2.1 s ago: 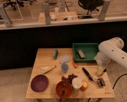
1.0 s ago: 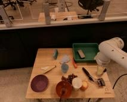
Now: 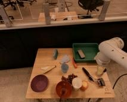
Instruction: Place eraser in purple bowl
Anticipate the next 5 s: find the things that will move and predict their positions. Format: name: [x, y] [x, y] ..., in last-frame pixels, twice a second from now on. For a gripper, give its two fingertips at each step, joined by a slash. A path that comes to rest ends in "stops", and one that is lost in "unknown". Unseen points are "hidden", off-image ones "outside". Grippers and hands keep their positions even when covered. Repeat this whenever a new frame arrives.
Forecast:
grey whiteboard eraser: [81, 54] [81, 54] [81, 54] [81, 54] [81, 54] [81, 54] [81, 54] [81, 54] [81, 54] [83, 52] [85, 49]
robot's right gripper: [98, 74]/[95, 60] [91, 66]/[89, 52] [86, 54]/[88, 42] [86, 53]/[88, 41] [84, 52]/[89, 42] [81, 54]/[88, 47] [80, 56]/[87, 49] [79, 57]/[86, 51] [81, 56]/[84, 53] [83, 55]/[84, 54] [87, 51]/[88, 49]

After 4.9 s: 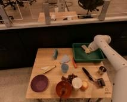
grey whiteboard eraser: [86, 49] [80, 47] [73, 49] [70, 50] [68, 52] [64, 58] [58, 66] [56, 68] [54, 69] [49, 73] [44, 77]
robot's right gripper: [87, 51]/[88, 50] [82, 50]/[83, 48] [76, 51]/[76, 49] [73, 52]/[73, 50] [73, 53]/[72, 51] [69, 59]/[68, 56] [62, 65]/[60, 63] [59, 67]/[57, 65] [59, 68]/[57, 66] [50, 71]/[48, 70] [45, 75]/[42, 74]

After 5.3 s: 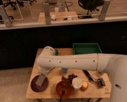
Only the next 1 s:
grey whiteboard eraser: [41, 80] [39, 82] [37, 84]
robot's right gripper: [44, 76]/[41, 75] [46, 79]/[35, 77] [46, 81]/[31, 79]

